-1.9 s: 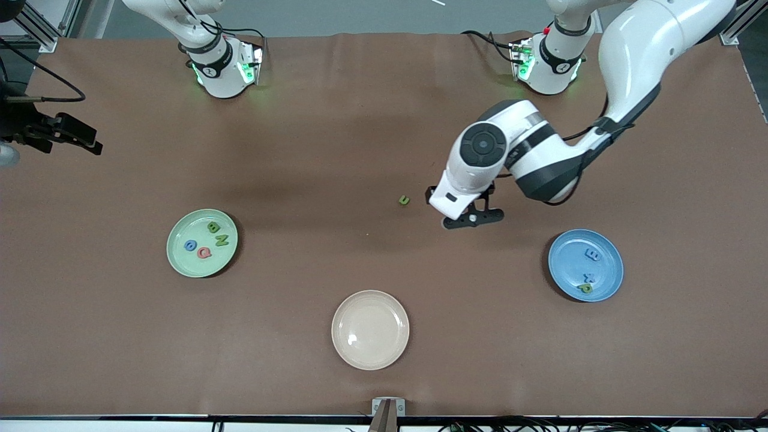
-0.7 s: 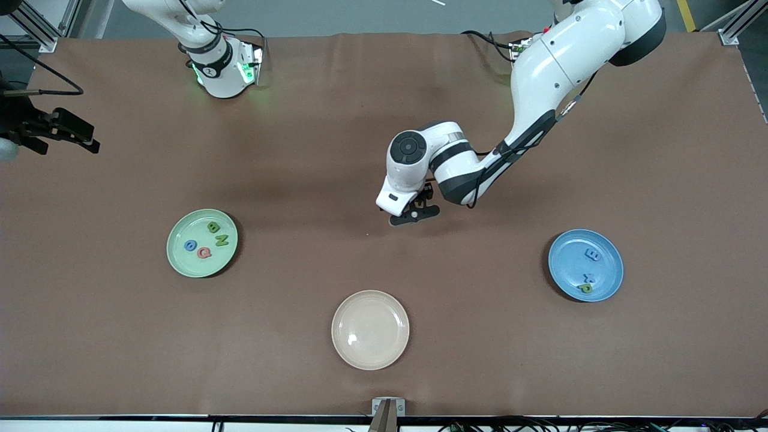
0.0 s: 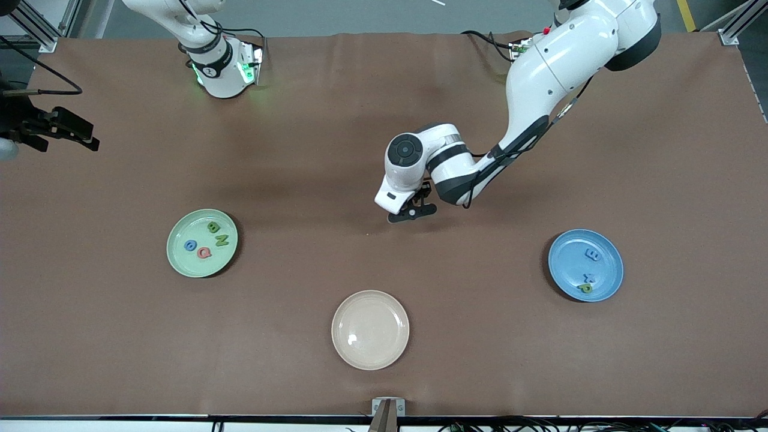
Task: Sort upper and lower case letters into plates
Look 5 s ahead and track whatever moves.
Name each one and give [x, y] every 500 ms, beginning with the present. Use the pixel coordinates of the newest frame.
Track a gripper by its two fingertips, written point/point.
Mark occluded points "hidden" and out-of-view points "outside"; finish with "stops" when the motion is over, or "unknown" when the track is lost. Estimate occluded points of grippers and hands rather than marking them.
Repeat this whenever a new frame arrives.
robot's left gripper: [394, 204]/[414, 200] [393, 203]/[413, 198] [395, 202]/[411, 199] [397, 202]/[407, 200] [409, 206]/[419, 203] [476, 218]/[489, 218] [552, 241]/[565, 244] [569, 250]/[580, 253] [571, 254]/[582, 257] [564, 253]/[584, 260] [567, 244]/[603, 256]

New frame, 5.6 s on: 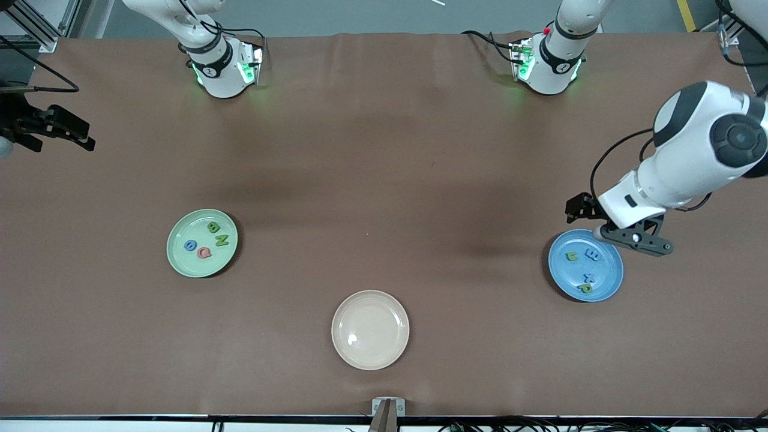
robot's left gripper: [570, 220]/[610, 230] [613, 201]/[660, 208] [680, 181]/[733, 182] [683, 179]/[740, 180] [680, 178]/[736, 179] [654, 180]/[709, 183] [657, 180]/[714, 183] [653, 180]/[709, 183] [648, 177]/[704, 180] [659, 177]/[714, 179] [664, 176]/[720, 178]

